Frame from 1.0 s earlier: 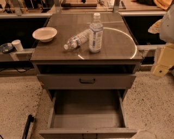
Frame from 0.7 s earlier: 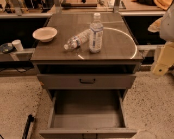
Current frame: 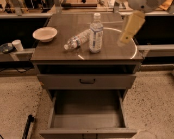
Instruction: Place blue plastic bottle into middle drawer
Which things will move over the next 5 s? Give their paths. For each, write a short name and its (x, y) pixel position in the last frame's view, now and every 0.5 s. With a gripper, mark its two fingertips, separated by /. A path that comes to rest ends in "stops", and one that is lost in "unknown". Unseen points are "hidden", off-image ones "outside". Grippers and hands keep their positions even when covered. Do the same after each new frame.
clear plastic bottle with blue and white label: (96, 34) (96, 34) (96, 34) (96, 34) (96, 34) (96, 34) (96, 34) (96, 33) (97, 33) (92, 37) (87, 51)
robot gripper with yellow fingers: (120, 45)/(116, 1) (101, 31)/(102, 0) (100, 31)/(103, 0) (100, 31)/(106, 0) (98, 34)/(109, 3) (94, 37)/(109, 9) (90, 42)/(108, 19) (89, 38)/(96, 25) (91, 37)/(94, 27) (86, 43)/(90, 31) (82, 60)/(86, 43)

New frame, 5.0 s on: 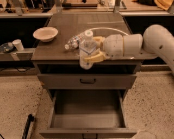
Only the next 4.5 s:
clear plastic bottle with blue and white label: (87, 51) (84, 55) (85, 59) (87, 74) (88, 90) (90, 101) (90, 104) (90, 107) (91, 110) (91, 111)
robot gripper with yellow fingers: (82, 60)/(86, 43) (80, 63)/(83, 48) (81, 66)/(84, 52) (82, 81)/(86, 67) (84, 96)/(88, 83) (85, 107)/(89, 95) (86, 110)/(88, 98) (87, 113)/(88, 101) (87, 116)/(88, 104) (88, 117)/(88, 105)

